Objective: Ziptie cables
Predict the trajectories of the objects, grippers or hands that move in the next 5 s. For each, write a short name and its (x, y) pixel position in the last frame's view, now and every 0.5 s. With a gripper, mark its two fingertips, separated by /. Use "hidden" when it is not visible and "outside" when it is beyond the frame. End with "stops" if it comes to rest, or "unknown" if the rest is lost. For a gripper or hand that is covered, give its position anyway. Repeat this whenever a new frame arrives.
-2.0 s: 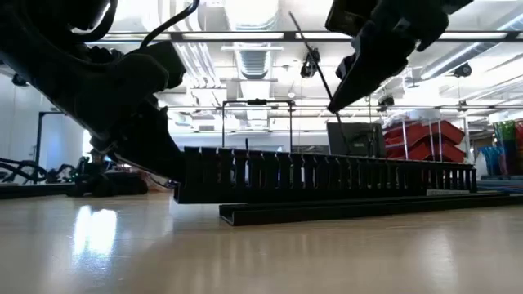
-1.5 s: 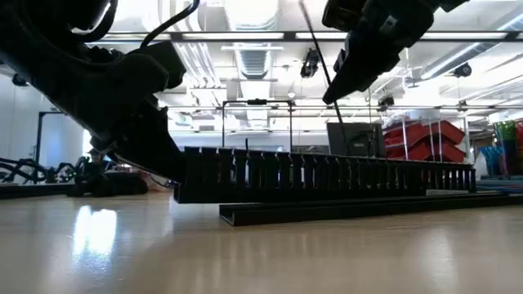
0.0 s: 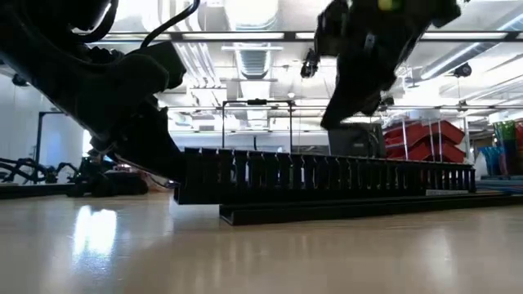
black zip tie: (331, 133) (331, 135) (332, 136) (332, 138) (343, 130) (355, 121) (360, 114) (356, 108) (345, 128) (333, 147) (326, 152)
right gripper: (327, 129)/(322, 125) (328, 130)/(323, 126) (330, 132)/(325, 127) (331, 133)/(326, 128) (343, 118)/(338, 114) (355, 103)/(349, 99) (358, 93)/(353, 90) (349, 92)/(343, 88) (344, 118)/(338, 114) (339, 145)/(334, 141) (333, 151)/(328, 147)

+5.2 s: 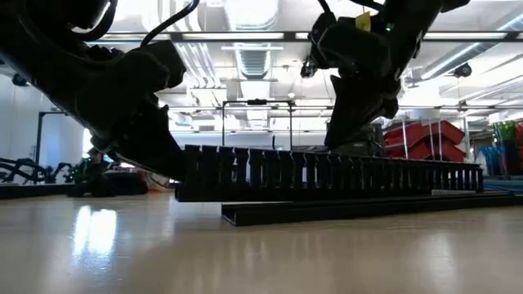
black zip tie: (324, 150) (328, 155) (328, 148) (331, 148) (344, 147) (365, 133) (369, 130) (351, 142) (341, 146) (335, 138) (341, 118)
right gripper: (330, 149)/(325, 145) (336, 155)/(331, 151) (332, 147)/(328, 143) (333, 148)/(328, 144) (346, 150)/(341, 146) (368, 136)/(363, 133) (386, 123)/(377, 122) (381, 124)/(370, 124) (347, 149)/(341, 145) (333, 145)/(327, 140) (336, 120)/(331, 116)

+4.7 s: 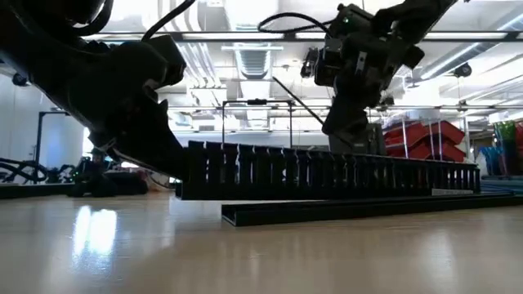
black slotted cable tray: (329, 173) (333, 169) (338, 165) (340, 165) (341, 165) (341, 165) (341, 164) (337, 175) (337, 180) stops
black zip tie: (332, 131) (346, 109) (333, 151) (335, 152) (335, 157) (329, 165) (320, 167) (336, 167) (347, 167) (347, 168) (347, 171)
left gripper: (193, 176)/(195, 170) (199, 171)/(202, 165) (210, 163)/(212, 156) (214, 161)/(217, 155) (214, 161)/(217, 154) (213, 162)/(216, 156) (216, 161)/(218, 154) (199, 176)/(201, 170) (194, 184)/(196, 177) (191, 186)/(193, 180) (188, 190)/(191, 183)
right gripper: (328, 136)/(323, 131) (342, 110)/(337, 106) (329, 154)/(324, 149) (337, 153)/(331, 148) (338, 156)/(331, 151) (333, 159)/(325, 153) (334, 140)/(321, 125) (360, 107)/(356, 104) (371, 149)/(366, 145) (367, 149)/(362, 145) (361, 152)/(356, 149)

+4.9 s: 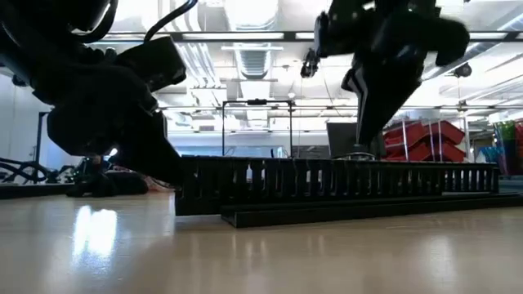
black slotted cable tray: (335, 182) (333, 185) (333, 185) (334, 185) (339, 185) (346, 187) (348, 187) (338, 186) (324, 185) (334, 177) (330, 182)
long black tray cover: (378, 209) (377, 210) (376, 210) (376, 210) (376, 213) (372, 218) (368, 221) (366, 221) (365, 225) stops
left gripper: (189, 189)/(191, 182) (184, 194)/(188, 187) (183, 194)/(187, 188) (183, 194)/(187, 188) (179, 196)/(185, 189) (168, 199)/(177, 192) (160, 199)/(171, 192) (167, 200)/(176, 193) (165, 201)/(173, 195) (153, 208)/(165, 199) (150, 208)/(165, 198)
right gripper: (364, 148)/(359, 145) (350, 169)/(344, 165) (353, 169)/(347, 165) (345, 148)/(339, 143) (321, 112)/(316, 107) (290, 106)/(285, 100) (294, 150)/(289, 145) (300, 169)/(294, 164) (299, 174)/(293, 169) (309, 172)/(303, 167) (300, 166)/(295, 162)

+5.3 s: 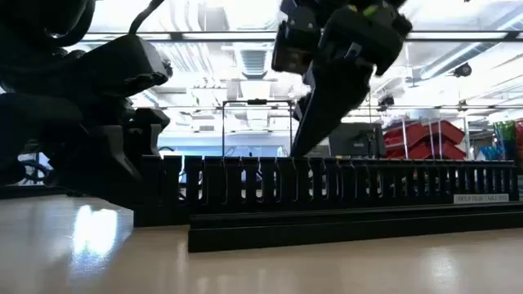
black slotted cable tray: (326, 187) (325, 186) (335, 181) (345, 176) (348, 178) (347, 185) (355, 185) (361, 185) (360, 185) (338, 185) (337, 185)
long black tray cover: (363, 225) (363, 225) (361, 225) (358, 224) (357, 224) (357, 224) (357, 224) (357, 224) (356, 224) (353, 224) (351, 224)
left gripper: (150, 207)/(167, 197) (141, 175)/(163, 167) (139, 190)/(160, 182) (138, 206)/(156, 196) (135, 215)/(153, 205) (143, 215)/(159, 205) (165, 215)/(173, 206) (177, 215)/(183, 207) (180, 212)/(186, 204) (150, 199)/(161, 189) (148, 197)/(159, 190)
right gripper: (293, 163)/(288, 158) (284, 162)/(279, 157) (294, 164)/(288, 159) (304, 165)/(298, 161) (300, 165)/(295, 161) (287, 162)/(283, 158) (292, 161)/(287, 157) (295, 163)/(290, 158) (302, 165)/(297, 160) (309, 166)/(303, 162) (294, 161)/(289, 157)

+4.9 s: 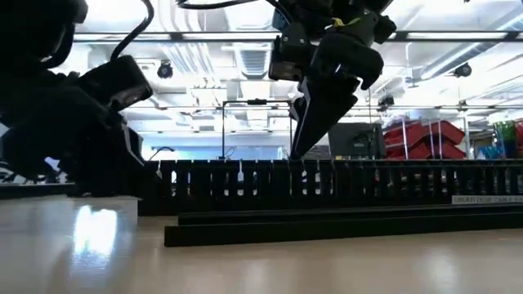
black slotted cable tray: (341, 185) (324, 185) (306, 185) (289, 185) (289, 185) (309, 186) (281, 187) (275, 187) stops
long black tray cover: (351, 224) (350, 224) (350, 224) (350, 225) (350, 225) (350, 225) (293, 225) (277, 225) (268, 230) (262, 240) (273, 233)
left gripper: (147, 196)/(158, 189) (154, 201)/(164, 193) (161, 206)/(170, 197) (168, 211)/(176, 202) (168, 211)/(176, 202) (158, 209)/(178, 194) (132, 148)/(142, 143) (114, 80)/(158, 35) (230, 94)/(249, 69) (349, 238)/(363, 219) (364, 162)/(379, 148)
right gripper: (296, 161)/(291, 157) (288, 163)/(283, 158) (281, 165)/(276, 160) (273, 167)/(268, 162) (264, 166)/(259, 161) (273, 142)/(268, 137) (355, 112)/(349, 107) (440, 217)/(408, 201) (494, 238)/(460, 225) (471, 128)/(422, 93) (459, 140)/(419, 136)

